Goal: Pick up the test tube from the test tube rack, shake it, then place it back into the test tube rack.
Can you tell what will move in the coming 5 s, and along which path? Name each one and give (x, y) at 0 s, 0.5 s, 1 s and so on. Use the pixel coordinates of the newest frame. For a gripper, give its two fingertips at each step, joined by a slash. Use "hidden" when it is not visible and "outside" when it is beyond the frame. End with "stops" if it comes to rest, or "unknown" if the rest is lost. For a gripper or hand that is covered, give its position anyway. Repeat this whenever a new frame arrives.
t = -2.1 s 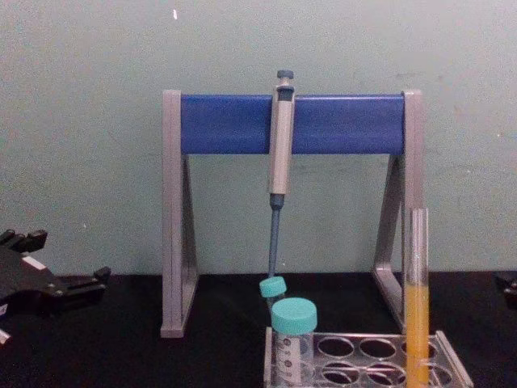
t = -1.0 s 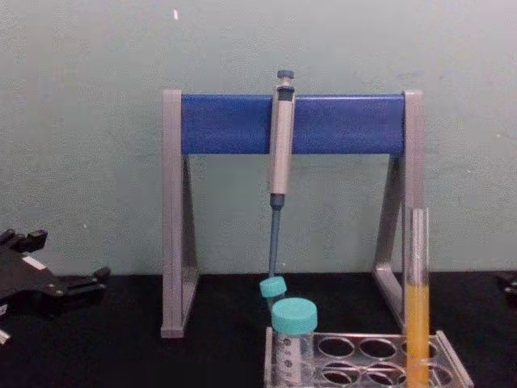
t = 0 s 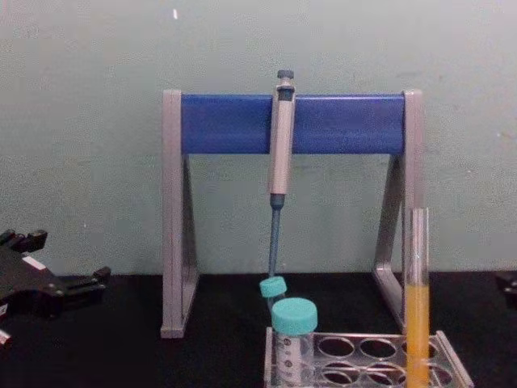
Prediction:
glass test tube with orange liquid: (418, 307) (418, 307) (418, 307) (418, 307) (418, 307) (418, 307) (418, 307) (418, 307) (418, 307) (429, 306) (429, 306)
robot's right gripper: (503, 278)/outside (503, 278)/outside (503, 279)/outside (503, 303)/outside (475, 316)/outside (418, 306)/(469, 287) (384, 298)/(435, 283) (380, 298)/(432, 283) (386, 296)/(426, 284) (400, 292)/(416, 288) (402, 292)/(415, 288)

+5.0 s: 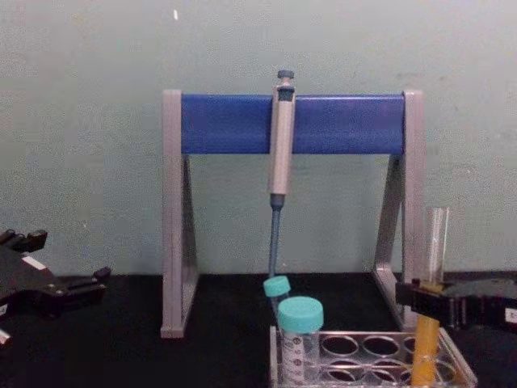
glass test tube with orange liquid: (429, 306) (427, 303) (431, 284) (432, 251) (413, 214) (399, 208) (415, 210) (405, 231) (407, 220) (411, 200) (431, 222)
robot's right gripper: (402, 292)/(415, 288) (398, 290)/(411, 285) (399, 283)/(412, 277) (407, 234)/(420, 228) (385, 198)/(398, 193) (355, 192)/(368, 188) (401, 194)/(414, 189) (387, 221)/(400, 215) (343, 201)/(356, 196) (385, 187)/(398, 183) (415, 207)/(428, 201)

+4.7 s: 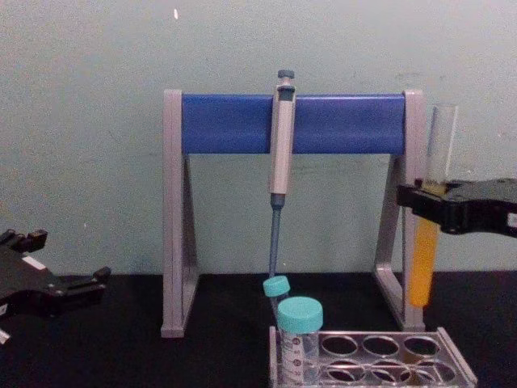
glass test tube with orange liquid: (431, 205) (431, 233) (373, 228) (382, 208) (434, 208) (420, 230) (364, 217) (390, 196) (398, 198) stops
robot's right gripper: (404, 192)/(417, 188) (400, 219)/(413, 213) (344, 214)/(357, 209) (356, 194)/(369, 190) (407, 195)/(420, 191) (391, 217)/(404, 211) (336, 203)/(349, 198) (364, 183)/(377, 179) (377, 184)/(391, 180) stops

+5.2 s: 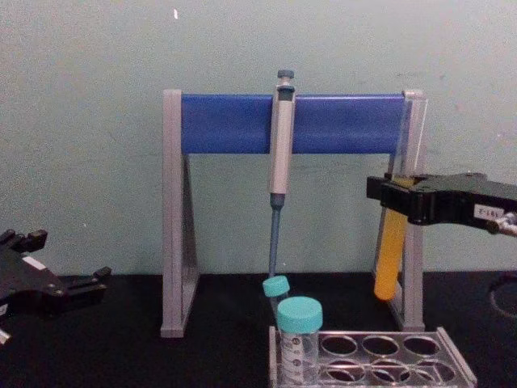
glass test tube with orange liquid: (400, 200) (414, 216) (428, 232) (436, 247) (434, 259) (431, 271) (429, 289) (426, 301) (424, 307) (421, 306) (414, 306)
robot's right gripper: (374, 185)/(387, 181) (389, 189)/(402, 185) (407, 216)/(420, 210) (408, 226)/(421, 220) (403, 234)/(417, 228) (402, 253)/(415, 247) (401, 271)/(414, 266) (398, 287)/(411, 281) (396, 295)/(409, 289) (394, 297)/(411, 289) (379, 302)/(422, 282)

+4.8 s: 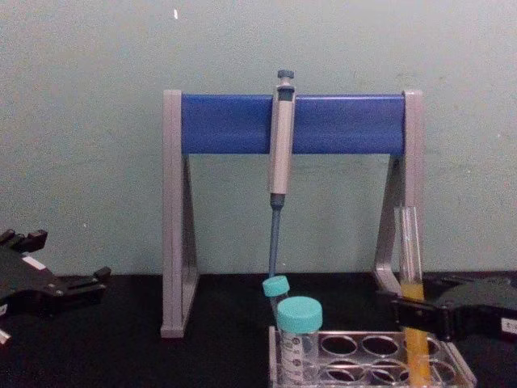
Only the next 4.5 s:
robot's right gripper: (385, 300)/(417, 285) (375, 304)/(428, 280) (411, 308)/(465, 284) (470, 300)/outside (468, 336)/outside (459, 356)/outside stops

